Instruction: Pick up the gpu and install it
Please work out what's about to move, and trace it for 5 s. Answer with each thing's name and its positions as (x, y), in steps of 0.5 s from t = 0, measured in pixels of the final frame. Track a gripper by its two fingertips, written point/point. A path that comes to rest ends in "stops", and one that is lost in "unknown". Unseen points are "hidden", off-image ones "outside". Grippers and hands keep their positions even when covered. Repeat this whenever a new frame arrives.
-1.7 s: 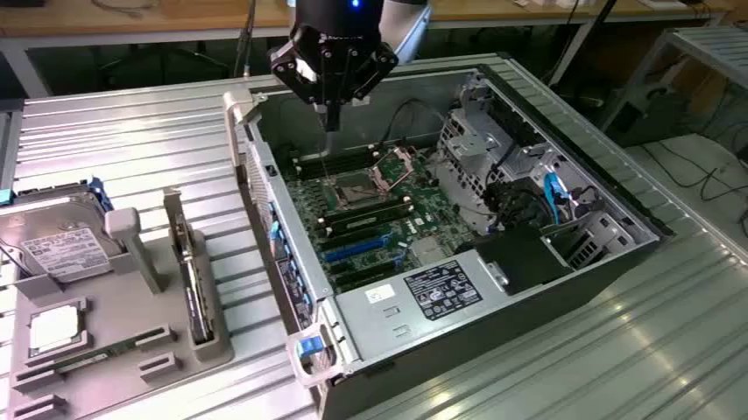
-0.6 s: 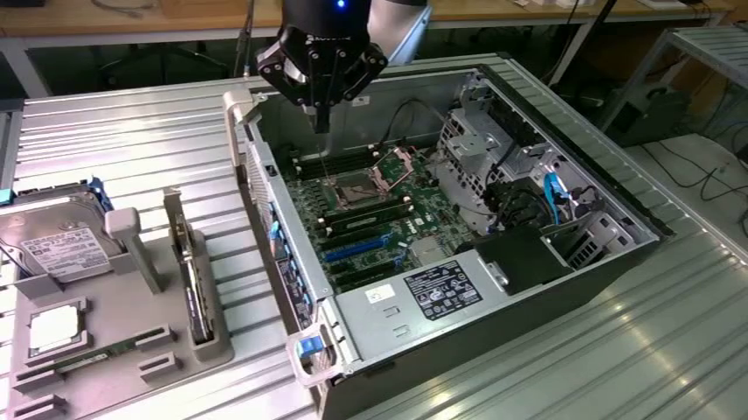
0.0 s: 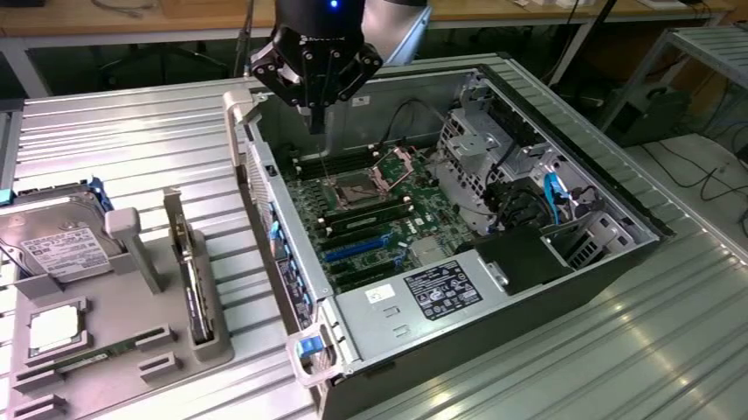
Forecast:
gripper: (315, 129)/(314, 129) (311, 130)/(311, 130) (306, 131)/(306, 131) (302, 131)/(301, 132) (296, 132)/(295, 132) (292, 133)/(292, 133) (287, 134)/(286, 134) (282, 135)/(282, 135) (278, 136)/(278, 136) (273, 136)/(273, 137) (269, 137)/(269, 137)

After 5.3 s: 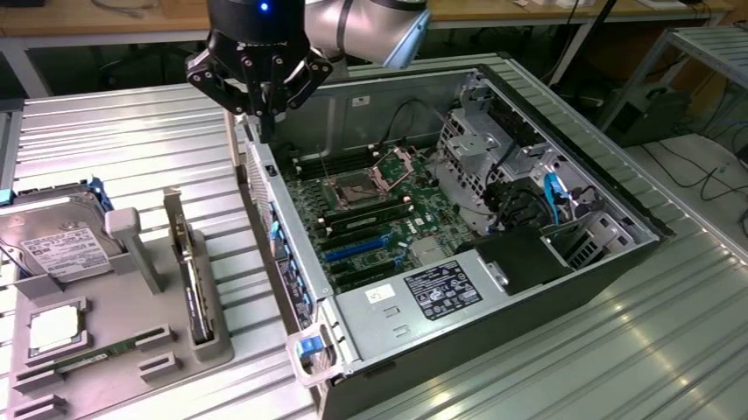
gripper: (267, 138)/(267, 138) (264, 141)/(264, 141) (262, 145)/(261, 145) (259, 148)/(259, 148) (257, 151)/(257, 151) (255, 154)/(254, 154) (252, 157)/(251, 157) (249, 159)/(248, 159) (244, 162)/(243, 162) (241, 165)/(240, 165) (238, 167)/(237, 167)

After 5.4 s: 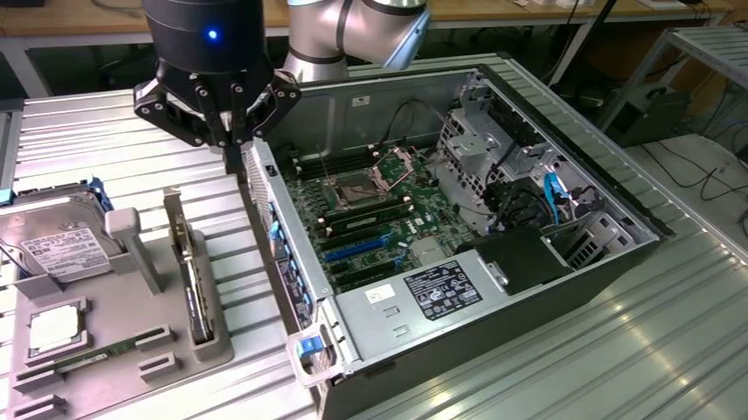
gripper: (236, 168)/(235, 168) (233, 168)/(232, 168) (231, 169)/(230, 169) (229, 170)/(228, 170) (227, 171)/(226, 171) (222, 172)/(222, 172) (217, 174)/(216, 174) (213, 175)/(212, 175) (207, 178)/(206, 178) (204, 180)/(204, 180) (199, 183)/(199, 183)

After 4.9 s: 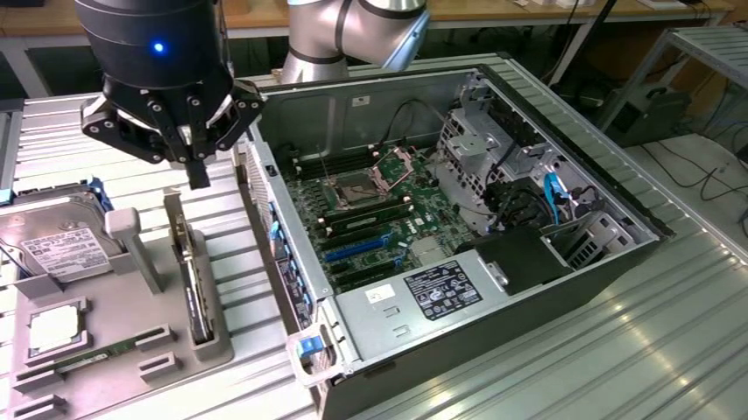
gripper: (200, 182)/(199, 183) (196, 185)/(195, 185) (191, 187)/(190, 187) (184, 189)/(183, 190) (177, 191)/(177, 191) (170, 193)/(169, 193) (162, 195)/(161, 195) (153, 197)/(152, 198) (142, 201)/(141, 201) stops

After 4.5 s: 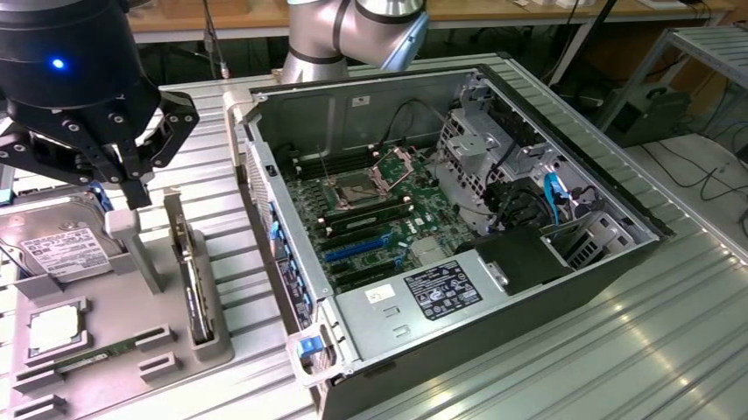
gripper: (141, 201)/(140, 201) (141, 201)/(140, 201) (141, 201)/(140, 201) (158, 196)/(122, 206) (167, 193)/(111, 208) (167, 193)/(111, 208) (168, 196)/(113, 211) (169, 199)/(115, 214) (170, 202)/(116, 216) (171, 205)/(118, 219) (173, 208)/(120, 223)

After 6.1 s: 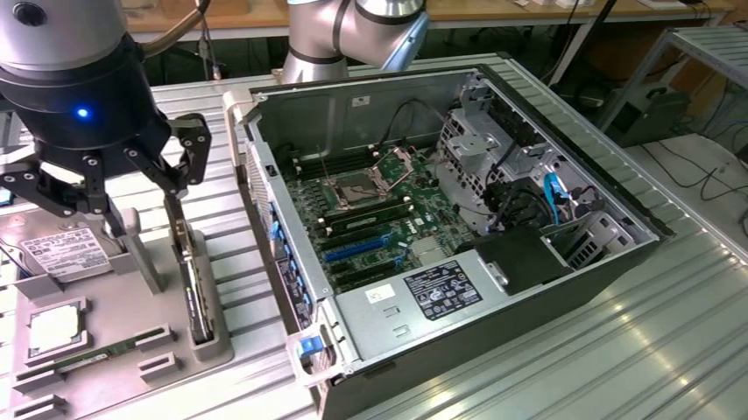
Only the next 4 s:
gripper: (175, 214)/(123, 229) (176, 216)/(124, 231) (177, 220)/(125, 234) (178, 223)/(127, 237) (181, 225)/(131, 239) (184, 228)/(133, 242) (185, 232)/(134, 247) (186, 236)/(136, 251) (188, 238)/(139, 253)

